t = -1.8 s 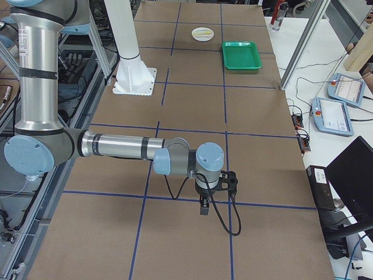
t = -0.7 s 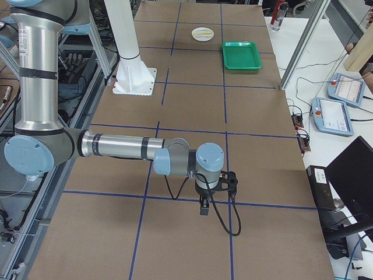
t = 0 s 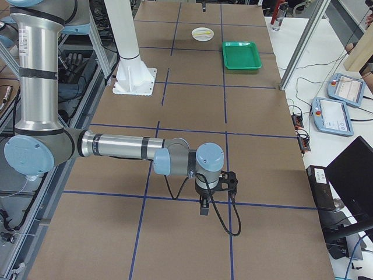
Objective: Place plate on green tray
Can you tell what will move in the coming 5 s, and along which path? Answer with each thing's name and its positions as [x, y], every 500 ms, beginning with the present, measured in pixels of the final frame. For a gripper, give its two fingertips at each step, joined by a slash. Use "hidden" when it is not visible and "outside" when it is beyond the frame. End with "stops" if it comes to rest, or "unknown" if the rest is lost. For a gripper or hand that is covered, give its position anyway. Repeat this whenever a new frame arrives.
white plate with yellow cutlery: [203, 34] [203, 34] [203, 34] [203, 34] [203, 34] [202, 34] [201, 35] [200, 34] [200, 27] [211, 29] [225, 33]
robot's left gripper: [202, 10]/[202, 14] [201, 21]/[202, 25] [202, 26]/[203, 30] [202, 28]/[202, 31] [201, 30]/[201, 33] [200, 31]/[201, 33] [200, 31]/[200, 31] [199, 29]/[199, 29] [199, 23]/[199, 23] [211, 21]/[211, 21] [227, 27]/[227, 27]

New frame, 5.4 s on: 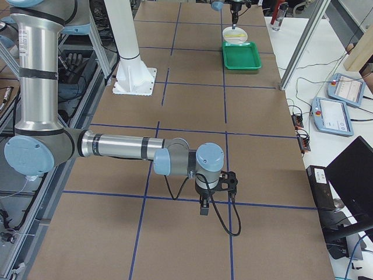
white plate with yellow cutlery: [235, 36] [236, 43] [238, 50] [239, 55] stops
robot's left gripper: [232, 33]/[232, 33] [234, 39]/[234, 39] [234, 47]/[234, 47] [232, 51]/[233, 51] [232, 50]/[233, 50] [233, 49]/[233, 49] [233, 47]/[235, 48] [235, 34]/[238, 36] [236, 14]/[236, 17] [232, 2]/[229, 7] outside/[220, 4]

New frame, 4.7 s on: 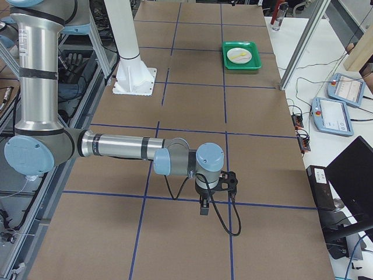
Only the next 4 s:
robot's left gripper: [230, 2]/[226, 7] outside/[216, 2] outside/[204, 1] outside/[203, 0] outside outside outside stops

